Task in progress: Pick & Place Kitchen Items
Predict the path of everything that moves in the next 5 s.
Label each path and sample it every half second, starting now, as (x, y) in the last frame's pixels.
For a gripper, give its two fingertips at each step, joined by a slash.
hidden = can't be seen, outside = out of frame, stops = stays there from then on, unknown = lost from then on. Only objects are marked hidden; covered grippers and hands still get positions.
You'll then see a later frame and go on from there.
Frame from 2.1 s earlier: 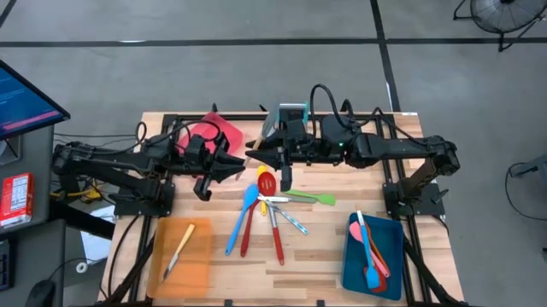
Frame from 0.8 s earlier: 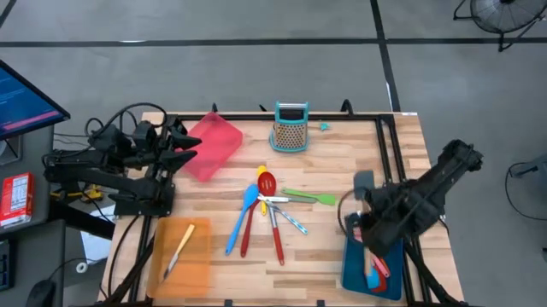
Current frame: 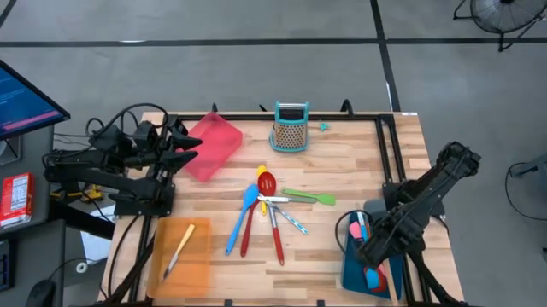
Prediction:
grey spatula with wooden handle: (384, 248) (382, 248) (392, 258) (389, 260) stops
robot's left gripper: (202, 142)/(198, 152) (202, 142)/(198, 152) (202, 142)/(198, 152) (203, 143)/(199, 153) (203, 143)/(199, 153) (198, 141)/(194, 151) (198, 141)/(194, 151) (198, 141)/(194, 150) (201, 145)/(197, 154) (218, 175)/(218, 182) (219, 185)/(221, 191)
robot's right gripper: (383, 255)/(387, 255) (381, 254)/(385, 254) (393, 263)/(397, 262) (391, 263)/(396, 262) (393, 265)/(397, 264) (391, 268)/(395, 268) (386, 265)/(390, 265) (385, 265)/(392, 265) (370, 265)/(385, 262) (335, 237)/(348, 236) (295, 220)/(305, 214)

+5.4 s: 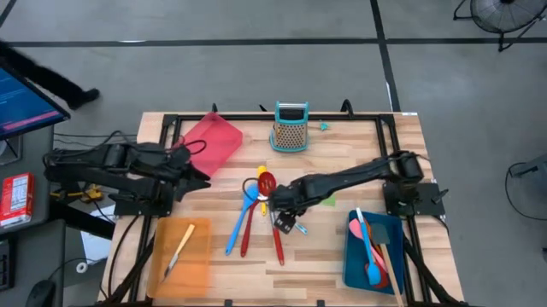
knife with blue patterned handle: (285, 216) (285, 214) (285, 213) (282, 205) (279, 171) (264, 158) (252, 160) (249, 158) (250, 160) (243, 164) (243, 163)
robot's left gripper: (211, 179)/(212, 185) (208, 175)/(209, 180) (208, 174)/(209, 180) (209, 174)/(209, 179) (212, 165)/(211, 170) (216, 153)/(210, 164) (238, 150)/(232, 165) (247, 156)/(240, 169) (252, 157)/(246, 170) (257, 160)/(251, 171) (254, 164)/(253, 166)
robot's right gripper: (285, 219)/(292, 209) (289, 222)/(295, 213) (292, 219)/(292, 218) (287, 210)/(288, 209) (280, 185)/(281, 183) (263, 168)/(264, 167) (249, 173)/(250, 171) (248, 169)/(248, 168) (249, 171)/(250, 169) (244, 175)/(245, 174) (244, 174)/(245, 172)

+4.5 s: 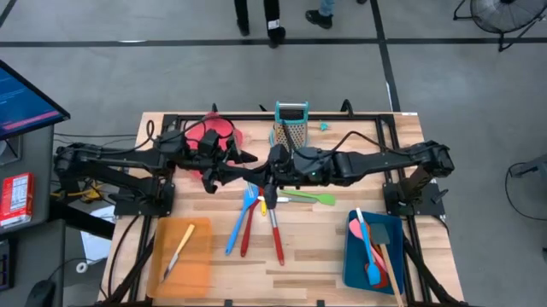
knife with blue patterned handle: (243, 164) (243, 163) (228, 162) (210, 176) (191, 208) (180, 234) (184, 242) (184, 249) (182, 253) stops
robot's left gripper: (257, 160)/(251, 171) (254, 164)/(253, 166) (247, 164)/(247, 164) (221, 180)/(221, 180) (196, 206)/(196, 206) (186, 234)/(186, 234) (189, 245)/(189, 245) (189, 248)/(189, 248) (186, 253)/(186, 253) stops
robot's right gripper: (244, 175)/(245, 174) (244, 174)/(245, 172) (247, 177)/(248, 172) (273, 196)/(276, 184) (284, 201)/(287, 193) (289, 199)/(292, 191) (294, 198)/(297, 190) (297, 202)/(299, 194) stops

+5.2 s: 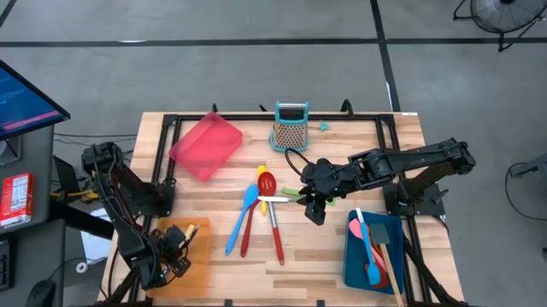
knife with white handle: (287, 200) (287, 200) (287, 200) (288, 200) (289, 200) (290, 200) (285, 193) (279, 183) (273, 173) (268, 169) (267, 172)
robot's left gripper: (180, 255)/(180, 255) (181, 254)/(183, 257) (184, 254)/(188, 258) (194, 216)/(194, 219) (193, 211)/(193, 214) (193, 211)/(193, 215) (193, 211)/(193, 215) (194, 199)/(193, 203) (196, 187)/(196, 192) (201, 181)/(194, 191) (228, 168)/(221, 181)
robot's right gripper: (297, 202)/(299, 194) (297, 202)/(299, 194) (300, 186)/(306, 179) (291, 203)/(292, 191) (277, 206)/(277, 196) (277, 205)/(277, 198) (278, 202)/(278, 199) (272, 190)/(273, 186) (259, 165)/(260, 161) (260, 165)/(258, 160) (261, 171)/(259, 166)

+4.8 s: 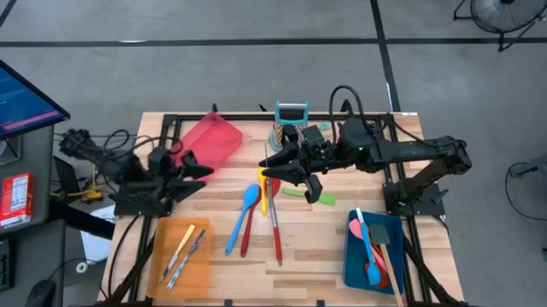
knife with white handle: (268, 172) (266, 172) (266, 171) (266, 171) (266, 171) (266, 171) (266, 173) (265, 172) (268, 169) (268, 164) (269, 161)
robot's left gripper: (213, 170)/(206, 182) (245, 169)/(237, 180) (256, 173)/(248, 184) (267, 181)/(256, 192) (274, 188)/(262, 199) (270, 193)/(263, 198) (267, 197)/(264, 200) (266, 199)/(256, 206) (265, 199)/(253, 206) stops
robot's right gripper: (262, 170)/(260, 165) (260, 170)/(258, 164) (259, 165)/(258, 160) (260, 169)/(258, 164) (260, 171)/(258, 166) (261, 173)/(259, 167) (261, 174)/(259, 169) (259, 175)/(257, 170) (263, 173)/(260, 168) (265, 158)/(262, 153) (268, 154)/(264, 149)

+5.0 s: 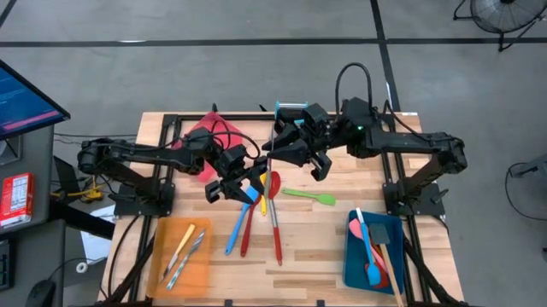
knife with white handle: (269, 161) (269, 159) (269, 162) (270, 164) (270, 165) (268, 167) (266, 166) (262, 164) (262, 165) (244, 162) (221, 178)
robot's left gripper: (265, 195)/(254, 202) (271, 193)/(260, 200) (279, 193)/(267, 201) (276, 194)/(264, 201) (273, 196)/(267, 200) (270, 201)/(268, 202) (269, 202)/(269, 202) (270, 200)/(270, 200) (258, 197)/(257, 197) (235, 186)/(235, 186) (207, 199)/(207, 199)
robot's right gripper: (268, 154)/(264, 149) (267, 151)/(264, 147) (267, 155)/(263, 150) (266, 159)/(263, 154) (267, 162)/(263, 158) (264, 163)/(261, 158) (265, 163)/(259, 156) (277, 169)/(263, 157) (305, 167)/(293, 156) (316, 187)/(308, 177) (309, 198)/(306, 190)

